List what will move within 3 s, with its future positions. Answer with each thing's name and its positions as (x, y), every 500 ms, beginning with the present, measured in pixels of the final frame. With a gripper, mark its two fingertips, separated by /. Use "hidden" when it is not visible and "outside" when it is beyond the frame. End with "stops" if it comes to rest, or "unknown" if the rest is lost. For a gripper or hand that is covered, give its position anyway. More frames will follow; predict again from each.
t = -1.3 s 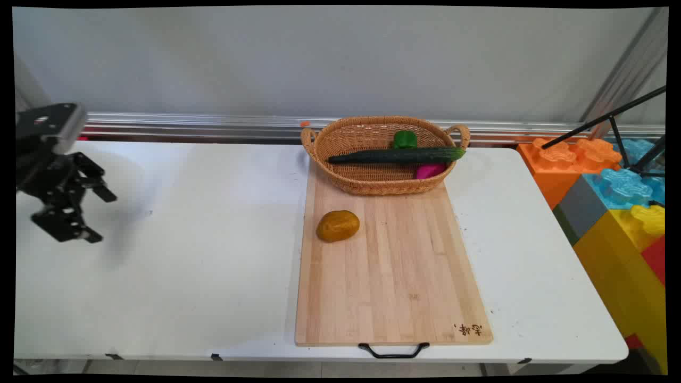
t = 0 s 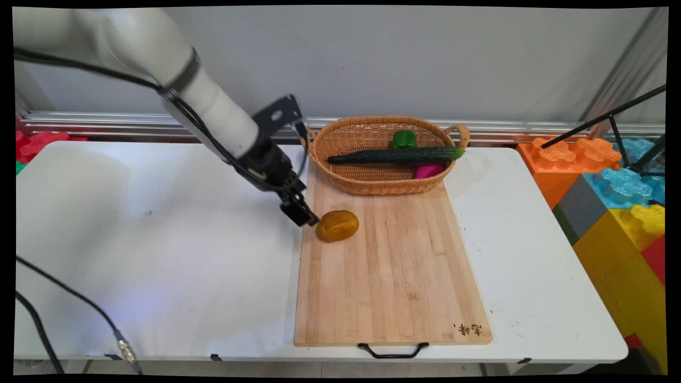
yellow-brown potato: (337, 226) (337, 226) (340, 226) (354, 213) (374, 183) (373, 132) (363, 122)
black robot gripper: (315, 222)/(304, 189) (331, 237)/(321, 204) (343, 237)/(334, 212) (359, 224)/(350, 202) (378, 194)/(369, 174) (380, 140)/(371, 123) (371, 128)/(364, 114)

